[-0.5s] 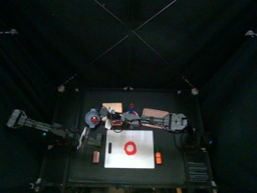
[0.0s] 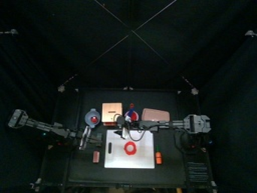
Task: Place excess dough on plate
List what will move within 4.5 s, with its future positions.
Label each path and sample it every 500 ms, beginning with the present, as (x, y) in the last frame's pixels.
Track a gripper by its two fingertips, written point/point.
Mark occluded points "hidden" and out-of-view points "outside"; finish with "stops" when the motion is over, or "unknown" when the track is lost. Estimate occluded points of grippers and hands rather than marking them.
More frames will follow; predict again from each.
red dough ring: (130, 148) (130, 148) (130, 148) (130, 148) (130, 148) (130, 148) (133, 146) (139, 137) (148, 128) (155, 120)
robot's left gripper: (100, 142)/(100, 143) (106, 143)/(106, 145) (107, 142)/(107, 144) stops
robot's right gripper: (114, 135)/(115, 127) (128, 146)/(129, 138) (130, 148)/(131, 140) (129, 148)/(130, 140) (129, 147)/(130, 140) (130, 147)/(130, 141) (130, 145)/(130, 139) (137, 137)/(138, 131) (148, 124)/(150, 119) (154, 118)/(157, 114)

